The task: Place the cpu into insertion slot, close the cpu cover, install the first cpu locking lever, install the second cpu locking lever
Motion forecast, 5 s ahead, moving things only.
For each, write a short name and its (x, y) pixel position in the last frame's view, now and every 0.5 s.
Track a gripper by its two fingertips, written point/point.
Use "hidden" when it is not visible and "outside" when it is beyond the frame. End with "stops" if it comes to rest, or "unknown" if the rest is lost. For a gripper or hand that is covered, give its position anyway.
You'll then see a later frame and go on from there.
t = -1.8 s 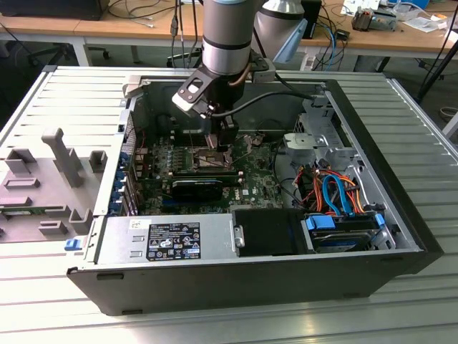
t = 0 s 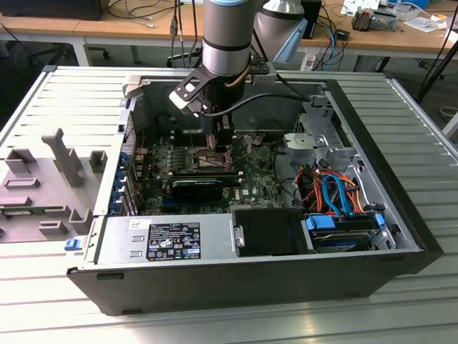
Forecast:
square CPU chip: (218, 142) (218, 142) (218, 142) (218, 143) (218, 144) (217, 145) (217, 147) (217, 148) (215, 150) (214, 152) (213, 155)
gripper: (220, 151)/(217, 137) (220, 152)/(218, 137) (219, 152)/(218, 137) (219, 152)/(218, 137) (219, 152)/(218, 137) (218, 153)/(217, 138) (218, 155)/(217, 140) (217, 157)/(216, 143) (215, 159)/(214, 145) (214, 162)/(212, 147) (212, 165)/(210, 150)

